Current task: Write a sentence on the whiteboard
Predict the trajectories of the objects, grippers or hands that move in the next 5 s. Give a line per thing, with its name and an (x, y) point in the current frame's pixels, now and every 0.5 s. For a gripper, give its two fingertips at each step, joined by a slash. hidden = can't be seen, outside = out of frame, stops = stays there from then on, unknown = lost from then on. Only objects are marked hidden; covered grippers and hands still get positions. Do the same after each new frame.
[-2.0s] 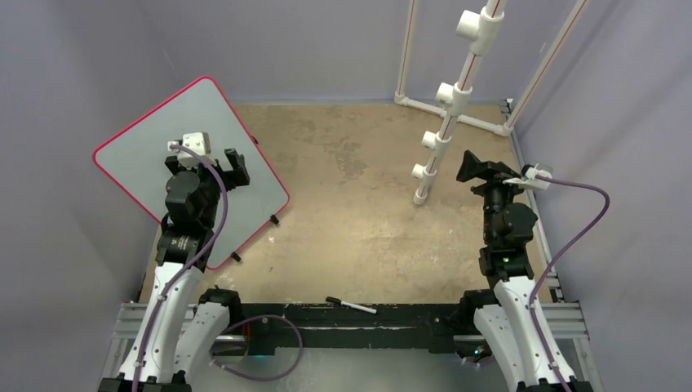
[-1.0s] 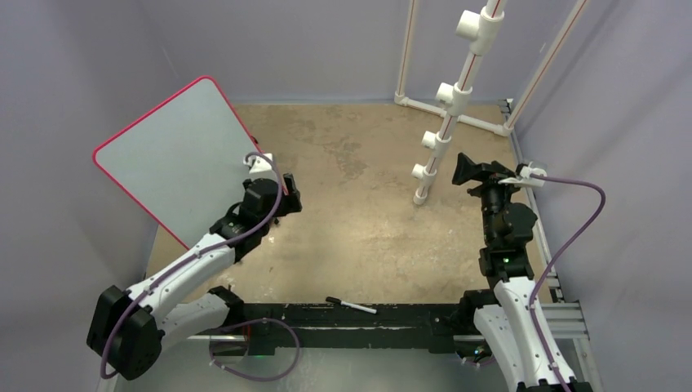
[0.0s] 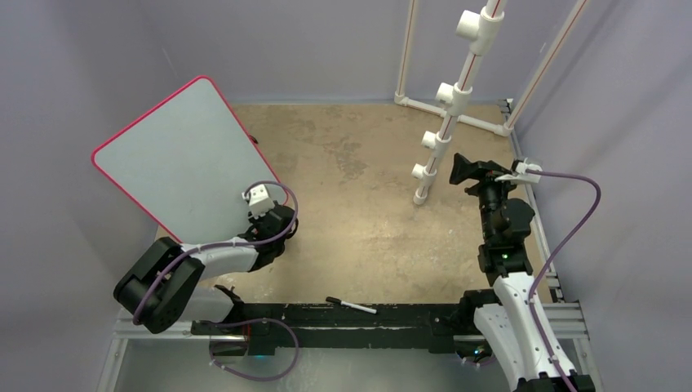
red-framed whiteboard: (194, 172) (191, 171) (191, 171) (192, 171) (194, 171) (194, 171) (193, 171) (191, 171) (189, 171) (198, 167) (233, 155)
robot's left gripper: (270, 221)/(279, 217) (272, 218)/(276, 216) (273, 218)/(278, 216) (287, 218)/(290, 217) (286, 222)/(296, 219) (270, 225)/(283, 219) (266, 220)/(279, 213) (270, 214)/(275, 210) (271, 214)/(276, 211) (277, 217)/(282, 214) (302, 216)/(307, 214)

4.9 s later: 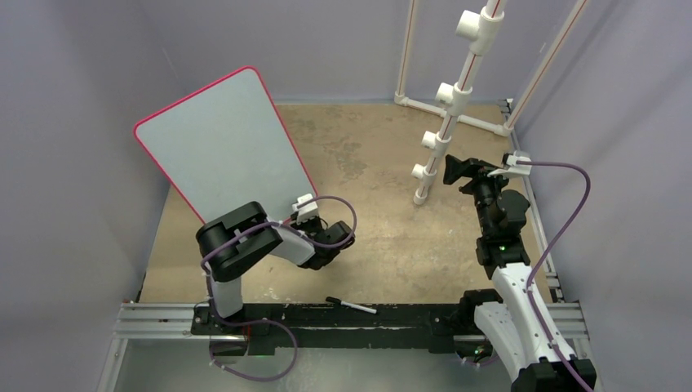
red-framed whiteboard: (227, 156) (273, 146) (296, 143) (302, 143) stops
robot's left gripper: (298, 216)/(303, 214) (330, 213)/(335, 211) (349, 214)/(354, 213) (355, 224)/(372, 223) (343, 240)/(369, 249) (342, 265)/(358, 286) (344, 284)/(354, 308) (348, 292)/(353, 305) (348, 276)/(350, 278) (343, 261)/(355, 269) (336, 272)/(343, 277)

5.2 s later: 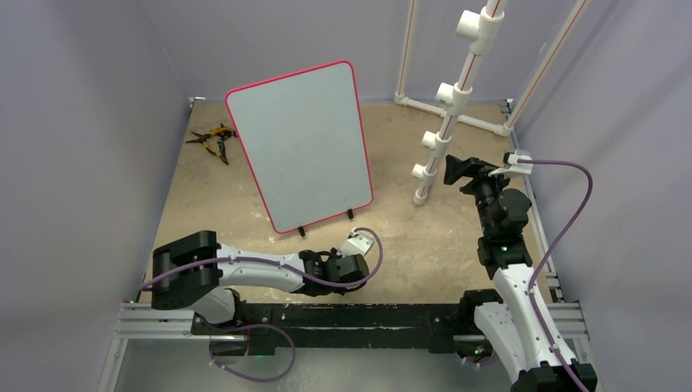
white marker pen: hidden hidden (381, 230) (387, 233) (388, 236) (388, 238) (390, 234) (393, 217) (401, 199) (406, 194) (413, 188)
robot's left gripper: (339, 275)/(342, 277) (342, 260)/(345, 262) (361, 230)/(363, 233) (370, 243)/(371, 247) (370, 245)/(371, 248) (366, 240)/(372, 259) (375, 252)/(376, 255) (376, 228)/(377, 232) (352, 245)/(353, 248) (351, 241)/(353, 244) (354, 249)/(356, 251)
robot's right gripper: (450, 154)/(480, 159) (443, 160)/(471, 164) (406, 206)/(421, 199) (380, 236)/(386, 229) (381, 233)/(382, 233) (381, 234)/(382, 234) (383, 232)/(383, 231) (389, 211)/(389, 209) (406, 190)/(407, 188) (403, 190)/(404, 189) (412, 182)/(414, 181)

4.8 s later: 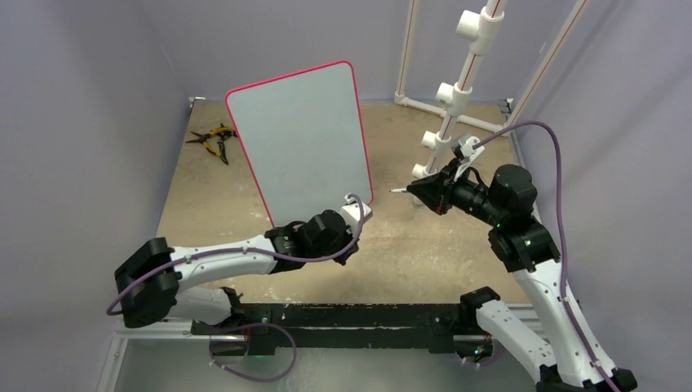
white marker pen: (411, 189) (416, 186) (417, 184) (415, 178) (410, 167) (364, 168) (321, 153) (287, 130) (271, 119) stops
robot's left gripper: (355, 245)/(357, 247) (359, 250)/(361, 251) (356, 244)/(371, 253) (351, 195)/(370, 207) (313, 131)/(334, 141) (228, 73)/(257, 76) (221, 101)/(244, 98) (232, 95)/(244, 95) stops
robot's right gripper: (409, 184)/(410, 183) (415, 180)/(417, 179) (416, 178)/(417, 177) (416, 174)/(417, 173) (411, 162)/(413, 161) (371, 163)/(373, 161) (321, 146)/(322, 144) (287, 126)/(288, 125) (268, 115)/(270, 114) (262, 111)/(263, 110) (266, 119)/(267, 118)

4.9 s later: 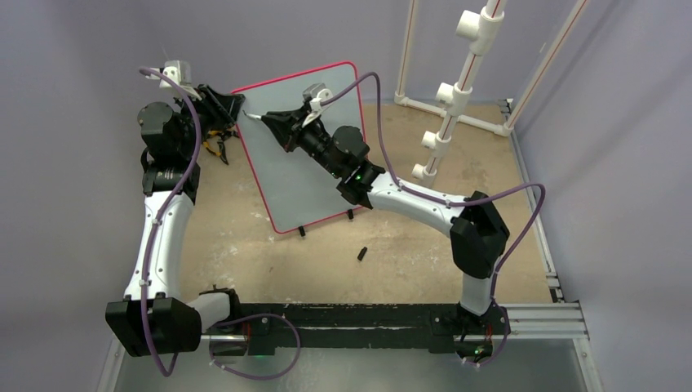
white marker pen: (265, 118) (268, 121) (270, 121) (270, 120) (270, 118) (270, 122) (269, 129) (273, 132) stops
robot's right gripper: (264, 114)/(266, 113) (269, 120)/(271, 119) (269, 115)/(271, 114) (271, 108)/(273, 107) (271, 113)/(273, 112) (269, 119)/(271, 118) (269, 124)/(271, 122) (273, 139)/(274, 137) (275, 126)/(276, 125) stops

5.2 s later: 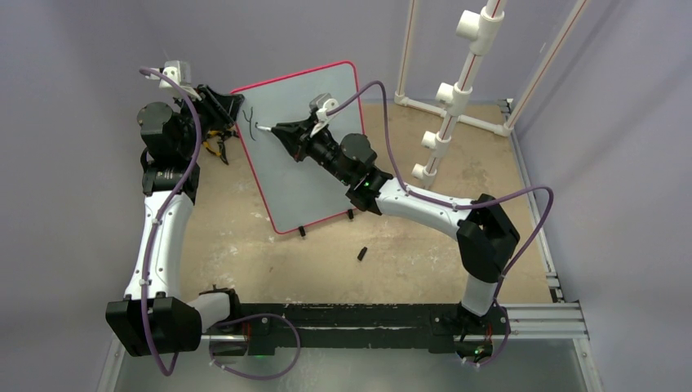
white marker pen: (275, 130) (279, 135) (278, 129) (277, 123) (277, 124) (280, 131) (281, 128) (282, 124) (283, 121) (287, 120) (291, 118)
robot's right gripper: (274, 126)/(276, 125) (277, 131)/(279, 130) (279, 125)/(280, 124) (276, 120)/(277, 118) (276, 120)/(278, 119) (279, 127)/(281, 126) (283, 127)/(284, 125) (281, 118)/(282, 117) (283, 118)/(285, 117) (287, 128)/(289, 127) (289, 122)/(291, 121)

